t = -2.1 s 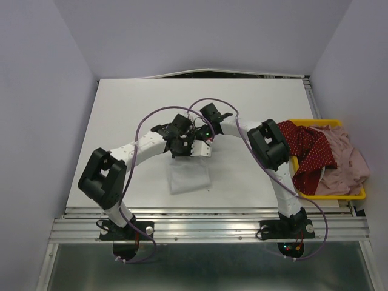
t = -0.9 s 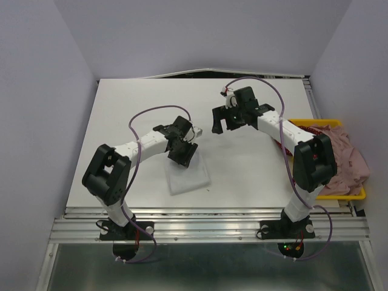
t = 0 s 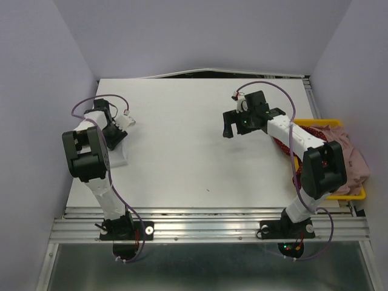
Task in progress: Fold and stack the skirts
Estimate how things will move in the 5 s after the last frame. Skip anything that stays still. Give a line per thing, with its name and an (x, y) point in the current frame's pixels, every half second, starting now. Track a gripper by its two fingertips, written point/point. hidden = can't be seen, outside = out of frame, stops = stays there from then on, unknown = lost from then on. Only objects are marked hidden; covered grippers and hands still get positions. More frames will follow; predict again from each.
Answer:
white folded skirt: (109, 147) (93, 144) stops
red polka-dot skirt: (305, 152) (305, 152) (305, 152) (305, 152) (305, 152) (304, 139) (276, 121) (212, 120) (203, 139) (204, 141) (206, 140)
robot's left gripper: (107, 143)/(113, 150) (91, 136)/(97, 144) (106, 73)/(122, 88) (150, 88)/(167, 101) (156, 106)/(171, 118) (160, 109)/(175, 120) (155, 102)/(171, 112) (145, 105)/(159, 113) (156, 122)/(166, 132) (140, 125)/(151, 130) (163, 111)/(172, 122)
robot's right gripper: (224, 135)/(240, 130) (224, 134)/(240, 129) (237, 113)/(254, 108) (301, 138)/(320, 129) (309, 165)/(321, 157) (332, 107)/(332, 107) (283, 67)/(283, 67) (241, 82)/(241, 82) (196, 130)/(196, 130) (216, 155)/(216, 155) (241, 138)/(241, 138)

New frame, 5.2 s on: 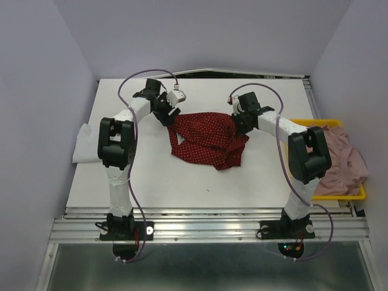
red polka-dot skirt: (207, 139) (208, 139) (208, 141) (208, 143) (207, 146) (207, 149) (209, 158) (209, 158) (201, 152) (198, 147) (204, 149)
robot's left gripper: (165, 113)/(172, 123) (168, 143)/(168, 143) (176, 157)/(176, 157) (173, 156)/(173, 156) (162, 156)/(162, 156) (153, 162)/(156, 161) (179, 123)/(186, 130) (210, 129)/(216, 137) (202, 126)/(202, 126) (160, 121)/(165, 122) (157, 117)/(166, 125)
robot's right gripper: (241, 131)/(241, 131) (223, 107)/(237, 101) (216, 137)/(224, 131) (200, 174)/(207, 165) (213, 161)/(214, 161) (219, 179)/(219, 178) (227, 170)/(235, 162) (239, 163)/(251, 162) (238, 163)/(238, 163) (238, 152)/(240, 152) (235, 150)/(244, 146)

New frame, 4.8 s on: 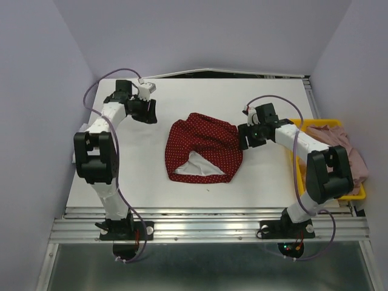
red polka-dot skirt: (204, 149) (204, 149) (204, 149) (204, 149) (204, 149) (202, 147) (201, 145) (201, 148) (199, 148) (199, 148) (196, 123)
robot's left gripper: (150, 119)/(157, 122) (163, 151)/(171, 160) (163, 151)/(172, 161) (170, 158)/(176, 170) (172, 158)/(178, 167) (170, 154)/(171, 155) (158, 152)/(164, 161) (168, 159)/(171, 164) (157, 157)/(161, 162) (160, 162)/(160, 162) (150, 93)/(150, 93)
robot's right gripper: (239, 148)/(249, 145) (223, 176)/(228, 169) (225, 176)/(230, 170) (231, 169)/(231, 169) (231, 168)/(231, 168) (234, 168)/(234, 168) (237, 166)/(237, 166) (228, 175)/(228, 175) (228, 174)/(228, 174) (229, 173)/(229, 173) (244, 120)/(244, 120)

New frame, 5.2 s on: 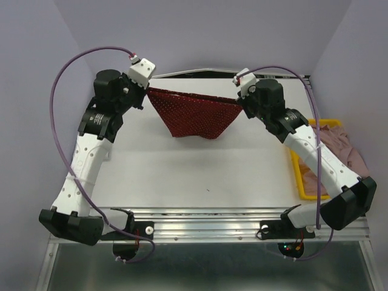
red polka-dot skirt: (195, 113) (223, 129) (244, 141) (245, 142) (245, 142) (239, 140) (203, 126) (199, 114) (194, 69) (190, 100) (189, 114)
robot's left gripper: (144, 88)/(144, 88) (134, 84)/(134, 84) (179, 145)/(187, 158) (218, 155)/(226, 169) (224, 154)/(227, 159) (212, 143)/(212, 143) (168, 105)/(168, 105) (159, 92)/(159, 92) (150, 37)/(150, 37) (155, 109)/(155, 109) (146, 131)/(154, 148)
robot's right gripper: (247, 101)/(247, 101) (250, 85)/(250, 85) (244, 108)/(244, 108) (248, 106)/(248, 106) (248, 105)/(248, 105) (252, 104)/(252, 104) (259, 94)/(259, 94) (247, 76)/(247, 76) (249, 30)/(249, 30) (238, 98)/(240, 97) (227, 131)/(239, 116)

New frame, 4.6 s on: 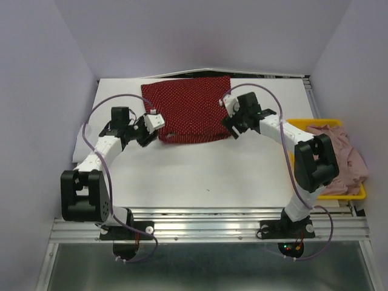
red polka-dot skirt: (189, 110) (189, 115) (189, 116) (189, 115) (189, 115) (189, 114) (189, 113) (190, 119) (191, 129) (192, 139) (181, 147)
robot's left gripper: (152, 129)/(157, 138) (146, 130)/(154, 142) (149, 139)/(152, 154) (153, 144)/(152, 159) (160, 141)/(159, 153) (155, 123)/(155, 123) (150, 109)/(150, 109) (153, 163)/(150, 179) (157, 142)/(161, 149) (160, 141)/(165, 143) (172, 113)/(178, 116)
robot's right gripper: (231, 133)/(242, 121) (225, 123)/(236, 112) (242, 145)/(248, 131) (237, 143)/(236, 129) (229, 141)/(228, 135) (229, 115)/(229, 115) (232, 93)/(232, 93) (243, 170)/(238, 151) (229, 123)/(232, 113) (222, 140)/(224, 134) (195, 193)/(194, 185)

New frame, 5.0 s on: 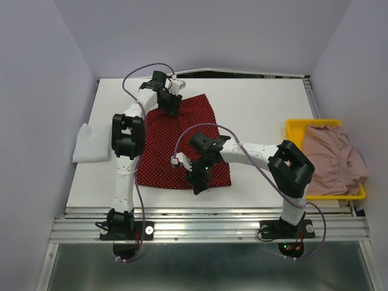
red polka-dot skirt: (181, 147) (181, 147) (187, 154) (198, 164) (198, 164) (198, 164) (198, 164) (198, 157) (196, 139) (196, 148) (199, 159)
robot's left gripper: (172, 113)/(178, 116) (160, 115)/(167, 119) (156, 153)/(161, 157) (168, 146)/(172, 152) (162, 113)/(167, 119) (159, 114)/(165, 120) (155, 124)/(161, 128) (157, 126)/(157, 126) (155, 100)/(155, 100) (150, 125)/(150, 125) (153, 167)/(157, 180)
robot's right gripper: (195, 193)/(194, 185) (206, 155)/(209, 148) (216, 172)/(219, 165) (220, 163)/(222, 152) (231, 110)/(238, 102) (227, 112)/(233, 103) (225, 117)/(227, 112) (226, 110)/(226, 110) (229, 89)/(229, 89) (236, 112)/(236, 112) (237, 164)/(237, 162)

